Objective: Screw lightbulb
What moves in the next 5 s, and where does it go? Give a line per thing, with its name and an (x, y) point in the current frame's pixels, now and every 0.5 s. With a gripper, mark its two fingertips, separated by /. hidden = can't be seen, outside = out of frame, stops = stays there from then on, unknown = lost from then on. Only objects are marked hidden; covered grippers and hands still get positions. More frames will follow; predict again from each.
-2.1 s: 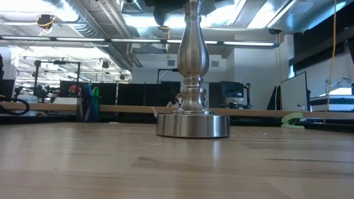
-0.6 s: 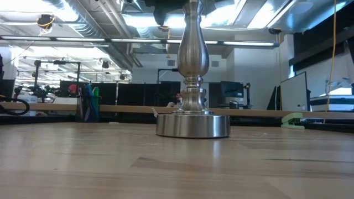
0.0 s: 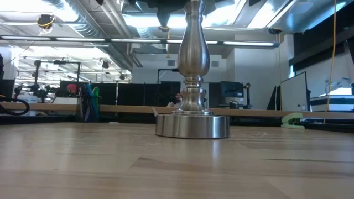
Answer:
robot's left gripper: (203, 6)/(204, 2) (200, 12)/(201, 9) (201, 13)/(203, 9) (202, 12)/(204, 8) outside outside outside outside outside outside outside

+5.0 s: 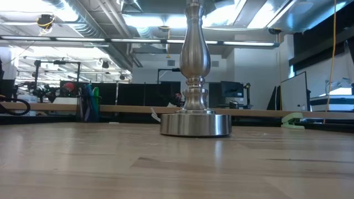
robot's left gripper: outside outside outside outside outside outside outside outside outside outside (185, 13)/outside

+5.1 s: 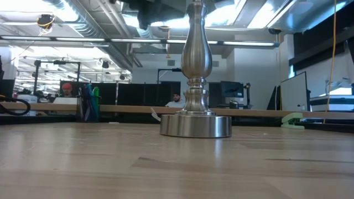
brushed metal lamp base: (196, 78) (196, 78) (195, 77) (190, 64) (189, 58) (186, 61) (181, 70) (177, 67) (178, 54) (176, 45) (172, 43)
robot's left gripper: (186, 18)/(192, 1) (202, 35)/(211, 22) (207, 29)/(211, 23) (205, 10)/(207, 2) (204, 1)/outside (201, 6)/outside (193, 16)/(198, 10) (194, 12)/(198, 6) outside outside outside

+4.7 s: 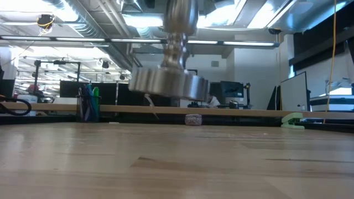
brushed metal lamp base: (175, 42) (170, 44) (175, 56) (177, 62) (176, 62) (170, 62) (160, 61) (151, 60) (153, 59) (162, 59) (172, 58)
robot's left gripper: outside outside (196, 7)/outside (196, 6)/outside (196, 8)/(199, 2) (195, 10)/(199, 4) (196, 9)/(199, 3) (196, 8)/(200, 2) outside (200, 4)/outside outside

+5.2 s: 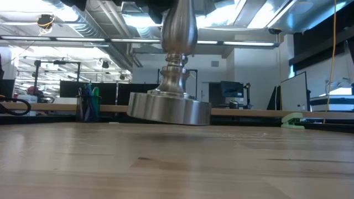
brushed metal lamp base: (175, 58) (177, 59) (179, 61) (179, 69) (178, 76) stops
robot's left gripper: outside outside outside (199, 8)/(201, 0) (194, 21)/(197, 15) (192, 25)/(197, 20) stops

